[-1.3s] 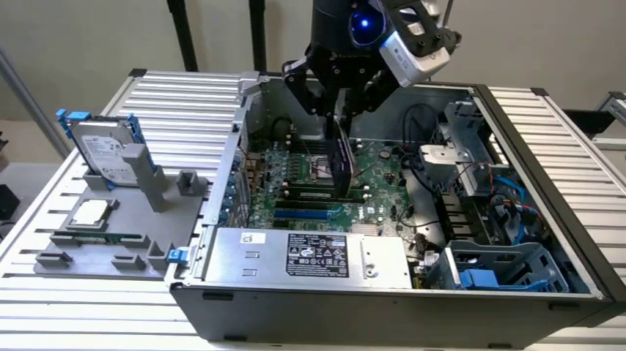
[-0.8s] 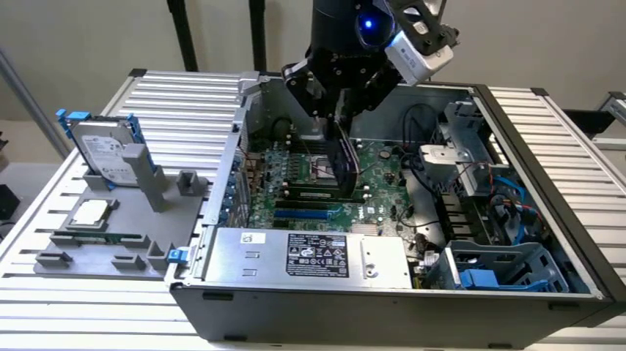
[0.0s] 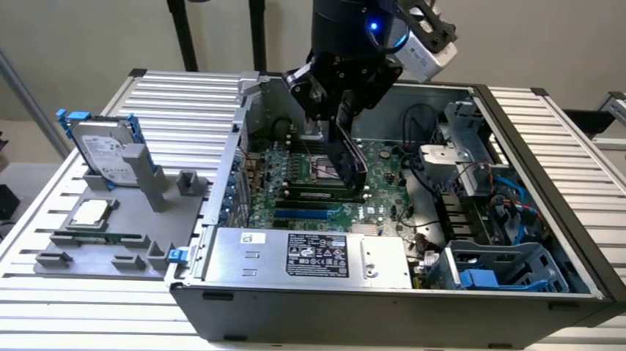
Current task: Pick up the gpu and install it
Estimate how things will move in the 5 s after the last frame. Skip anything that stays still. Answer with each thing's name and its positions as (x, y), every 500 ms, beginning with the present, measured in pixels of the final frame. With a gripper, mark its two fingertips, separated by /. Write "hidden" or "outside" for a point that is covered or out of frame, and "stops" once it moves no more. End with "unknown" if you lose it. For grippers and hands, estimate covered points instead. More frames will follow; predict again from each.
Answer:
gripper: (337, 137)/(337, 137) (337, 137)/(337, 137) (336, 139)/(336, 139) (336, 140)/(336, 140) (335, 141)/(335, 141) (335, 143)/(335, 143) (334, 145)/(334, 145) (333, 147)/(333, 147) (332, 149)/(332, 149) stops

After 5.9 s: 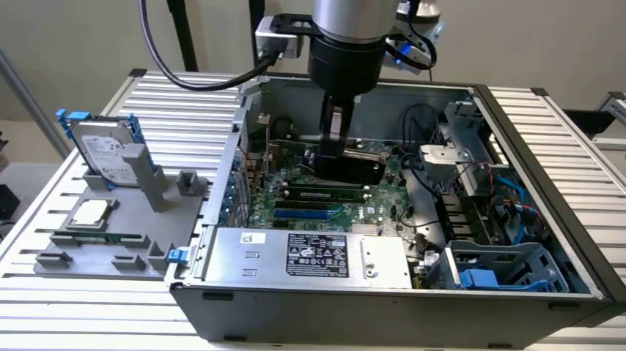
black graphics card: (325, 161) (321, 166) (317, 173) (313, 177) (309, 181) (305, 184) (303, 188) (301, 191) (298, 194) stops
gripper: (329, 160)/(329, 160) (327, 165)/(327, 165) (323, 170)/(323, 170) (319, 174)/(319, 174) (313, 178)/(313, 178) (309, 182)/(309, 182) (306, 186)/(306, 186) (305, 190)/(305, 190) (304, 194)/(304, 194) stops

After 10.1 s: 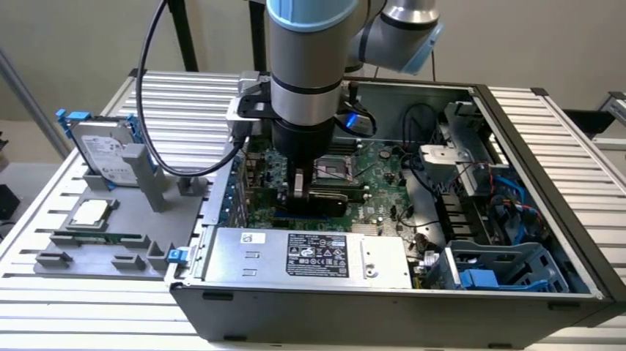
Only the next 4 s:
gripper: (300, 201)/(300, 201) (300, 200)/(300, 200) (299, 200)/(299, 200) (298, 200)/(298, 200) (298, 201)/(298, 201) (298, 202)/(298, 202) (298, 202)/(298, 202) (299, 173)/(297, 217) (299, 164)/(297, 208)

